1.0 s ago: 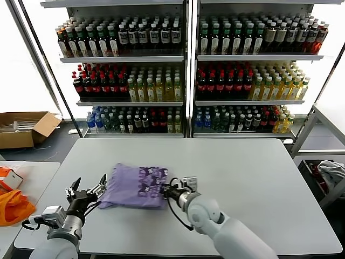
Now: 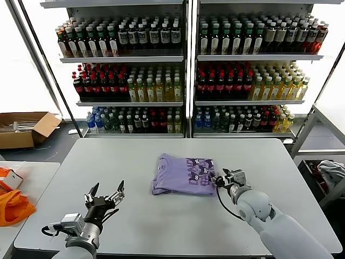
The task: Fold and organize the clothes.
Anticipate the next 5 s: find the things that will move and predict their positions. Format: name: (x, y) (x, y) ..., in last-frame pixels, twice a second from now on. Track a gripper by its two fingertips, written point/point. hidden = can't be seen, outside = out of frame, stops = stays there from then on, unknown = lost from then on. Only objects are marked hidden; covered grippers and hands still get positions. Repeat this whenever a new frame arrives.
robot's left gripper: (98, 184)/(121, 181) (99, 186)/(122, 183) (100, 189)/(123, 185) (101, 188)/(124, 186) (101, 189)/(124, 186) (100, 189)/(123, 186) (100, 190)/(123, 186) (100, 191)/(123, 188) (100, 189)/(123, 186) (101, 183)/(124, 180) (97, 180)/(121, 177)
robot's right gripper: (223, 171)/(211, 175) (218, 163)/(199, 170) (195, 176)/(176, 181) (193, 184)/(174, 187) (195, 187)/(175, 190) (195, 166)/(176, 171) (193, 162)/(174, 166) (194, 166)/(177, 169) (205, 152)/(186, 154) (248, 159)/(226, 161) (259, 163)/(236, 165)

